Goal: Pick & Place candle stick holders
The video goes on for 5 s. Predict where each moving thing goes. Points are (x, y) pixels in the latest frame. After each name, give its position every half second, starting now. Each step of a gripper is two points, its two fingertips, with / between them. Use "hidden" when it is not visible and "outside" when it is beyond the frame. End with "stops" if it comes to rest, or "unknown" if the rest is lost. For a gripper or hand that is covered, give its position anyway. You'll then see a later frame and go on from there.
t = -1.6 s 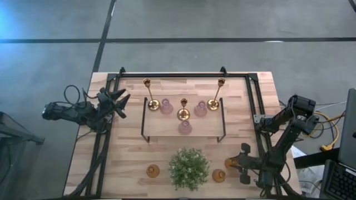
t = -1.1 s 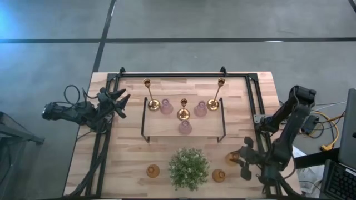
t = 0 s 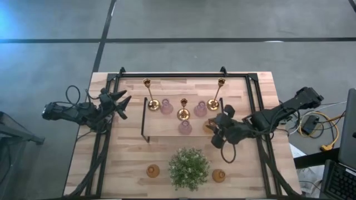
robot's left gripper: (128, 91)/(132, 96) (128, 91)/(132, 96) (128, 91)/(132, 96) (128, 91)/(132, 96) (128, 92)/(133, 97) (133, 99)/(135, 105) (140, 121)/(140, 127) (136, 139)/(135, 146) (136, 160)/(134, 167) (143, 167)/(141, 174) (147, 163)/(146, 174)
robot's right gripper: (207, 125)/(209, 121) (206, 125)/(208, 121) (208, 125)/(209, 121) (206, 127)/(211, 118) (209, 125)/(214, 114) (218, 128)/(222, 117) (231, 127)/(237, 119) stops

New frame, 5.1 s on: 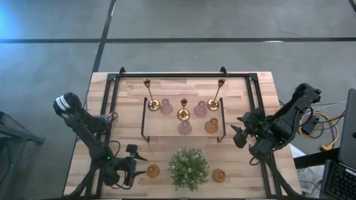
amber glass candle holder: (153, 171) (153, 171) (153, 171) (154, 171) (157, 160) (161, 139) (162, 129) (160, 126) (159, 124) stops
robot's left gripper: (148, 163)/(147, 175) (153, 167)/(151, 177) (156, 168)/(154, 178) (158, 168)/(157, 174) (162, 163)/(161, 169) (163, 132)/(165, 137) (163, 120)/(165, 124) (162, 118)/(164, 122) (161, 117)/(164, 123) (161, 116)/(165, 125) (156, 114)/(161, 127)

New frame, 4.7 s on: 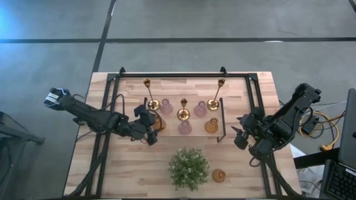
amber glass candle holder: (219, 176) (219, 176) (219, 176) (219, 176) (219, 176) (219, 176) (219, 176) (222, 174) (230, 161) (242, 132) (243, 107)
robot's left gripper: (160, 115)/(165, 126) (151, 119)/(153, 131) (133, 120)/(136, 133) (132, 120)/(135, 133) (132, 120)/(135, 133) (132, 121)/(134, 134) (132, 121)/(134, 134) (132, 120)/(134, 133) (130, 118)/(133, 131) (125, 103)/(129, 116) (115, 87)/(122, 97)
robot's right gripper: (232, 127)/(237, 119) (232, 128)/(237, 121) (228, 154)/(230, 147) (229, 167)/(232, 162) (226, 171)/(229, 166) (223, 172)/(226, 167) (222, 175)/(224, 170) (224, 175)/(224, 174) (233, 167)/(234, 166) (247, 132)/(247, 132) (248, 109)/(249, 108)

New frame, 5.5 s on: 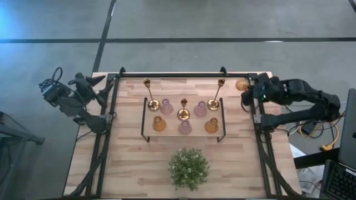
amber glass candle holder: (243, 84) (237, 74) (230, 64) (219, 54) (205, 47) (192, 52) (186, 63) (180, 71) (179, 71) (179, 72) (180, 75)
robot's left gripper: (109, 78)/(117, 87) (112, 79)/(120, 88) (107, 73)/(117, 79) (118, 66)/(128, 73) (121, 55)/(131, 60) (133, 49)/(141, 55) (146, 50)/(152, 58) (158, 57)/(160, 66) (168, 64)/(168, 74) (171, 63)/(171, 73) (181, 66)/(178, 75)
robot's right gripper: (248, 88)/(248, 87) (240, 75)/(240, 74) (233, 64)/(234, 64) (223, 54)/(223, 53) (210, 46)/(211, 46) (198, 49)/(198, 49) (191, 59)/(191, 59) (185, 67)/(185, 67) (184, 67)/(184, 67) (184, 68)/(184, 67) (186, 70)/(187, 70)

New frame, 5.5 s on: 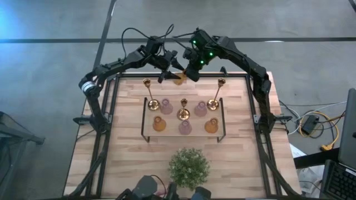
amber glass candle holder: (180, 78) (179, 80) (179, 80) (180, 82) (181, 83) (181, 83) (181, 84) stops
robot's left gripper: (184, 69)/(180, 77) (186, 73)/(182, 82) (187, 75)/(183, 83) (187, 76)/(185, 82) (187, 78)/(185, 83) (188, 79)/(185, 83) stops
robot's right gripper: (185, 73)/(185, 73) (183, 75)/(183, 75) (183, 76)/(184, 76) (184, 77)/(184, 76) (185, 77)/(185, 77) (185, 78)/(186, 76) (193, 72)/(194, 68) (211, 62)/(211, 61) (215, 69)/(215, 69) (217, 81)/(217, 81) (217, 82)/(217, 82)

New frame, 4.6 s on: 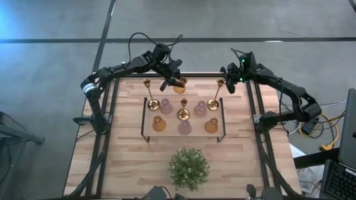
amber glass candle holder: (180, 86) (180, 87) (179, 89) (182, 93) (183, 98) (182, 101) stops
robot's left gripper: (186, 81)/(184, 85) (186, 81)/(184, 85) (183, 86)/(180, 89) (186, 88)/(183, 92) (187, 94)/(184, 97) (186, 97)/(183, 100) stops

